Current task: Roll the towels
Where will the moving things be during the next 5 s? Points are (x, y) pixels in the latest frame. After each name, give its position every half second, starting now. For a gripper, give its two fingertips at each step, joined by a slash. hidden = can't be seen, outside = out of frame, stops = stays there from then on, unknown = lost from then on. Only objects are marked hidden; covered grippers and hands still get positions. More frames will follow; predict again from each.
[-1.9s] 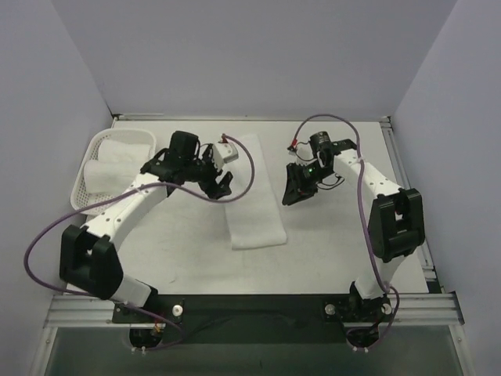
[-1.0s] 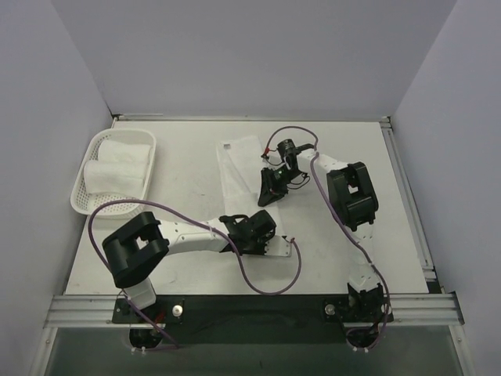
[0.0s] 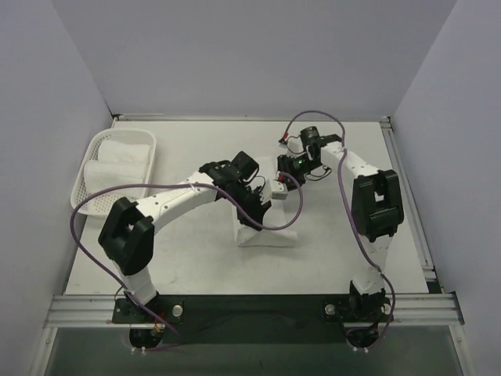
white towel with tag: (265, 205) (259, 204) (257, 204) (257, 204) (254, 202) stops
robot's left gripper: (261, 228)/(261, 228) (250, 217)/(252, 221) (242, 197)/(246, 206) (249, 215)/(250, 216) (237, 219)/(238, 219) (226, 204)/(231, 207) (214, 166)/(222, 168) (222, 174)/(229, 174) (229, 174)/(234, 173) (231, 180)/(237, 179) (228, 182)/(231, 180)
robot's right gripper: (273, 192)/(277, 193) (288, 189)/(291, 190) (281, 207)/(284, 208) (275, 213)/(278, 214) (269, 225)/(272, 226) (270, 210)/(274, 210) (273, 193)/(276, 193) stops

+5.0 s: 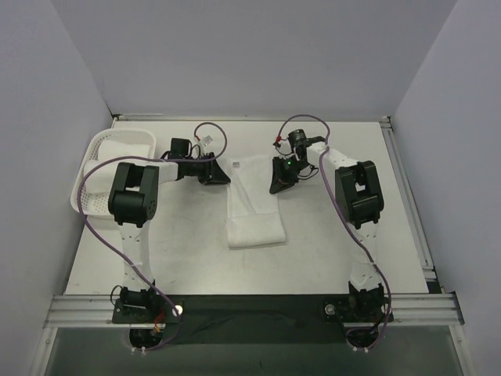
robot's left gripper: (227, 181)/(231, 180) (228, 178)/(232, 177) (233, 181)/(236, 180) (231, 184)/(232, 184) (228, 187)/(228, 187) (222, 186)/(225, 185) (208, 172)/(217, 176) (232, 220)/(233, 243) (247, 232)/(245, 249) (245, 243)/(245, 246) (245, 244)/(245, 246)
robot's right gripper: (270, 192)/(273, 192) (270, 192)/(273, 193) (270, 192)/(273, 193) (272, 192)/(274, 192) (273, 192)/(275, 192) (271, 192)/(273, 192) (272, 188)/(276, 188) (266, 228)/(268, 228) (267, 229)/(269, 230) (277, 204)/(295, 203) (306, 231)/(323, 210)

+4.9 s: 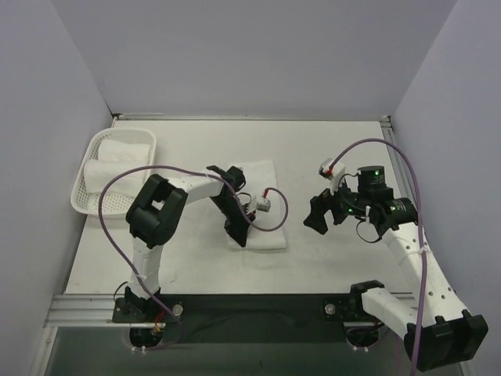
white towel with tag: (254, 207) (248, 212) (242, 211) (238, 209) (238, 209) (248, 214) (254, 209) (253, 208) (251, 208) (251, 205) (242, 211)
robot's left gripper: (245, 245)/(245, 246) (237, 249)/(237, 249) (231, 247)/(231, 247) (228, 245)/(229, 245) (219, 232)/(221, 233) (194, 205)/(197, 210) (221, 229)/(219, 248) (235, 227)/(231, 242) (237, 236)/(235, 242) (235, 234)/(234, 238) (231, 240)/(231, 241)
robot's right gripper: (304, 223)/(322, 204) (298, 255)/(305, 230) (264, 261)/(264, 233) (251, 254)/(250, 241) (251, 247)/(251, 244) (253, 247)/(254, 245) (250, 241)/(251, 241) (251, 239)/(251, 240) (255, 233)/(258, 233) (287, 224)/(294, 218) (285, 257)/(288, 234)

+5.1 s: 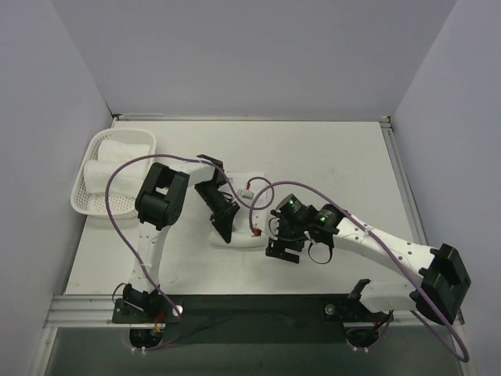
white towel with tag: (241, 211) (238, 213) (236, 215) (236, 219) (237, 221) (237, 222) (237, 223) (235, 222) (231, 214) (226, 216) (226, 216)
robot's left gripper: (230, 241)/(231, 242) (228, 244)/(228, 244) (225, 239)/(226, 240) (212, 229)/(214, 230) (184, 203)/(189, 213) (220, 231)/(218, 253) (223, 232)/(220, 249) (220, 235)/(219, 240) (218, 229)/(218, 233) (217, 226)/(217, 227) (217, 226)/(217, 226)
robot's right gripper: (282, 257)/(284, 233) (250, 254)/(250, 233) (246, 242)/(247, 238) (241, 247)/(242, 243) (245, 247)/(246, 246) (245, 247)/(247, 247) (244, 244)/(246, 245) (246, 232)/(252, 232) (274, 205)/(282, 200) (254, 241)/(260, 217) (242, 234)/(241, 214)

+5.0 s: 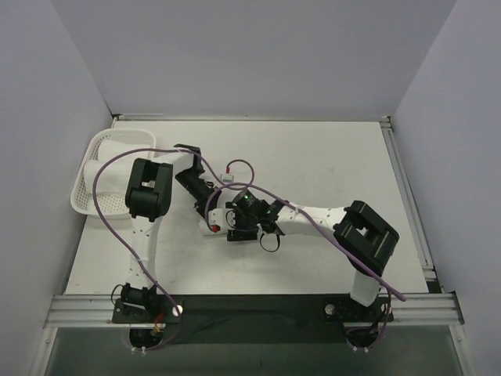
white towel with tag: (225, 216) (226, 217) (231, 220) (234, 226) (236, 236) (236, 237) (235, 236) (233, 227) (231, 227) (229, 224) (229, 223)
robot's left gripper: (217, 226)/(217, 226) (215, 226)/(215, 227) (192, 199)/(194, 205) (195, 208)/(198, 228) (225, 230)/(220, 252) (229, 231)/(228, 236) (224, 234)/(223, 239) (222, 226)/(223, 228) (220, 226)/(221, 227) (209, 210)/(213, 221) (228, 214)/(226, 238)
robot's right gripper: (242, 232)/(241, 214) (241, 227)/(241, 222) (244, 232)/(244, 228) (245, 236)/(246, 236) (248, 239)/(249, 240) (250, 236)/(252, 238) (267, 214)/(274, 209) (259, 220)/(269, 218) (248, 221)/(252, 219) (247, 218)/(249, 219) (246, 217)/(248, 219)

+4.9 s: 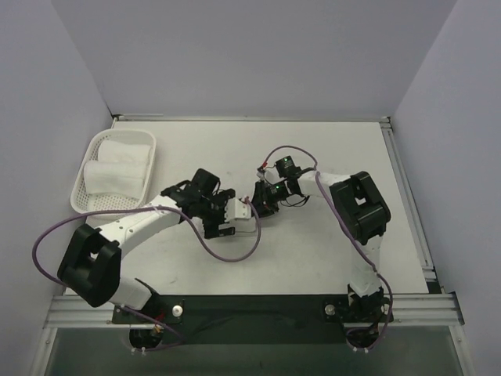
white towel with tag: (229, 223) (229, 221) (230, 212) (230, 209) (207, 210) (146, 177) (118, 175) (111, 191) (110, 198) (110, 203) (110, 204)
robot's left gripper: (226, 210)/(226, 234) (232, 209)/(229, 227) (232, 204)/(231, 218) (233, 204)/(230, 219) (218, 209)/(217, 215) (156, 168)/(155, 176) (102, 161)/(102, 169) (115, 194)/(115, 202) (116, 202)/(115, 208) (121, 198)/(118, 216) (113, 188)/(111, 207)
robot's right gripper: (246, 217)/(248, 218) (246, 213)/(247, 215) (246, 205)/(248, 207) (246, 202)/(248, 205) (250, 188)/(261, 203) (266, 185)/(279, 197) (271, 193)/(287, 201) (274, 200)/(292, 206) (275, 202)/(293, 207) stops

